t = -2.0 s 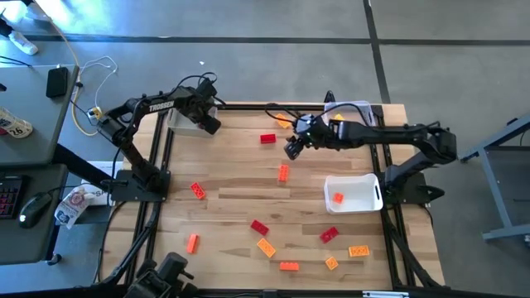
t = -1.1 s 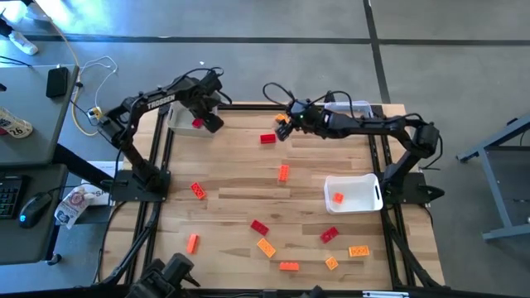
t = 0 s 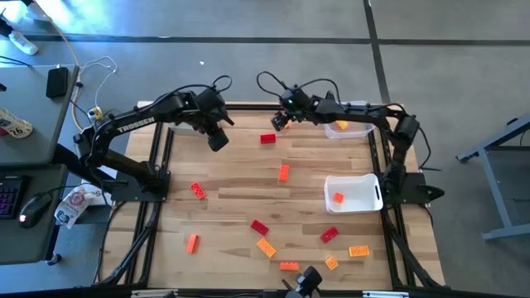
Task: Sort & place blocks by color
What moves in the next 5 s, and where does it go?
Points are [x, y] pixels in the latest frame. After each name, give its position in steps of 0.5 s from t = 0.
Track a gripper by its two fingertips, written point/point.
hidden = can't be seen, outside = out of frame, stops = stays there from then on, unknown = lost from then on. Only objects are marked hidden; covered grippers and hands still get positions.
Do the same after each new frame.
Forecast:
yellow-orange brick: [283, 121] [283, 121] [283, 121] [283, 120] [287, 116] hidden hidden hidden [350, 118] stops
robot's right gripper: [275, 115]/[284, 109] [276, 123]/[284, 116] [279, 123]/[287, 116] [281, 126]/[287, 121] [288, 122]/[291, 119] [305, 114]/[308, 110] [342, 104]/[347, 101] [349, 112]/[354, 109] [353, 123]/[357, 120] [351, 126]/[356, 124] [348, 123]/[356, 121]

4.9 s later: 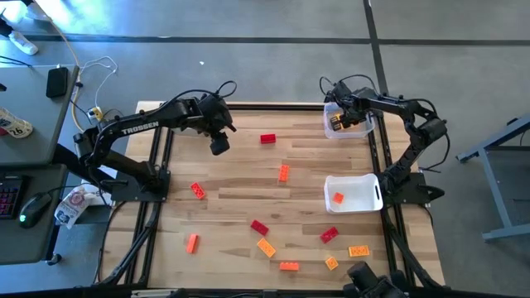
robot's left gripper: [224, 129]/[227, 137] [221, 129]/[225, 138] [213, 138]/[215, 149] [212, 160]/[208, 171] [213, 178]/[205, 189] [201, 183]/[194, 193] [201, 183]/[193, 192] [199, 184]/[191, 193] [198, 183]/[191, 192] [196, 186]/[193, 190] [207, 185]/[204, 190]
robot's right gripper: [349, 124]/[354, 122] [349, 123]/[358, 119] [348, 124]/[357, 119] [340, 124]/[348, 119] [323, 122]/[331, 116] [317, 125]/[324, 119] [317, 125]/[324, 118] [315, 124]/[323, 118] [314, 124]/[322, 118] [308, 138]/[315, 130] [298, 152]/[302, 143]

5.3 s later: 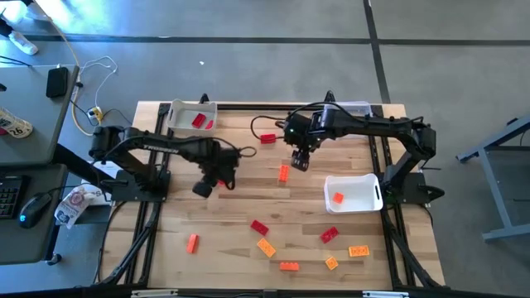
red-orange brick: [220, 180] [234, 180] [247, 180] [257, 182] [262, 185] hidden hidden hidden hidden hidden hidden
robot's left gripper: [219, 178]/[216, 182] [234, 172]/[231, 177] [251, 180]/[248, 185] [260, 186]/[257, 191] [266, 185]/[262, 191] [268, 183]/[264, 190] [263, 163]/[261, 175] [257, 160]/[256, 172] stops
robot's right gripper: [295, 158]/[298, 149] [279, 175]/[276, 165] [268, 187]/[263, 176] [264, 191]/[258, 181] [266, 192]/[259, 183] [265, 190]/[262, 185] [280, 177]/[280, 173] [307, 171]/[308, 167] [336, 171]/[338, 168] [350, 189]/[352, 186] [344, 199]/[346, 196]

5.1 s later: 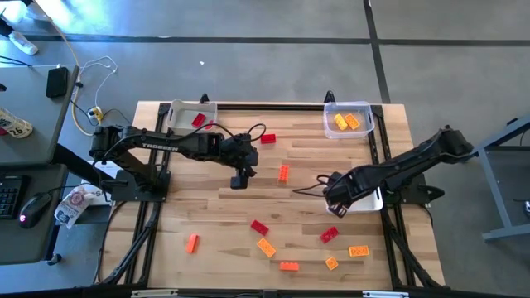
yellow-orange brick: [359, 251] [359, 251] [359, 251] [359, 251] [359, 251] hidden [359, 251] hidden hidden hidden [298, 195]
robot's left gripper: [257, 160]/[256, 172] [257, 160]/[256, 172] [257, 160]/[256, 172] [257, 160]/[256, 172] [257, 160]/[256, 172] [257, 160]/[257, 172] [259, 159]/[259, 172] [259, 159]/[259, 171] [259, 159]/[259, 171] [263, 160]/[262, 172] [270, 180]/[265, 192]
robot's right gripper: [343, 199]/[346, 195] [340, 198]/[346, 191] [337, 203]/[342, 195] [343, 222]/[347, 213] [349, 238]/[353, 225] [355, 254]/[359, 241] [358, 255]/[360, 242] [358, 253]/[360, 242] [356, 250]/[357, 247] [334, 233]/[336, 230] [313, 205]/[315, 202]

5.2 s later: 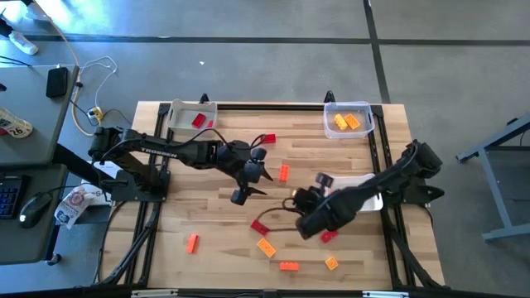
yellow-orange brick: [298, 195] hidden hidden [339, 115] [341, 113] [344, 111] [340, 118] [334, 125] stops
robot's left gripper: [273, 181]/[267, 194] [273, 170]/[270, 183] [264, 170]/[262, 182] [262, 173]/[259, 186] [262, 173]/[259, 186] [262, 173]/[259, 186] [262, 173]/[260, 185] [262, 173]/[260, 185] [262, 177]/[259, 189] [259, 198]/[255, 211] [260, 214]/[255, 226]
robot's right gripper: [302, 197]/[304, 194] [295, 166]/[297, 163] [315, 125]/[317, 122] [336, 110]/[339, 108] [344, 103]/[347, 102] [341, 111]/[344, 109] [338, 120]/[340, 118] [334, 124]/[339, 121] [338, 121]/[345, 117] [334, 113]/[341, 110] [324, 114]/[331, 111]

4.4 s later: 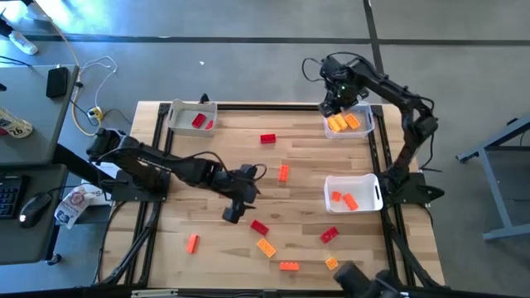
dark red brick: [260, 227] [260, 227] [260, 227] [261, 228] [263, 218] [261, 188] [253, 150] [235, 131] [217, 113] [203, 99] [203, 103]
robot's left gripper: [260, 194]/[256, 207] [259, 213]/[253, 225] [261, 218]/[255, 229] [261, 220]/[256, 230] [261, 213]/[259, 218] [259, 185]/[257, 191] [249, 140]/[249, 146] [229, 111]/[231, 116] [211, 103]/[215, 107] [198, 105]/[204, 107] [198, 111]/[203, 113]
robot's right gripper: [336, 114]/[343, 111] [326, 113]/[332, 109] [321, 118]/[327, 114] [320, 118]/[327, 114] [320, 122]/[326, 118] [316, 128]/[321, 122] [314, 135]/[316, 127] [300, 143]/[299, 130] [291, 151]/[284, 139] [287, 162]/[277, 152] [288, 168]/[277, 161]

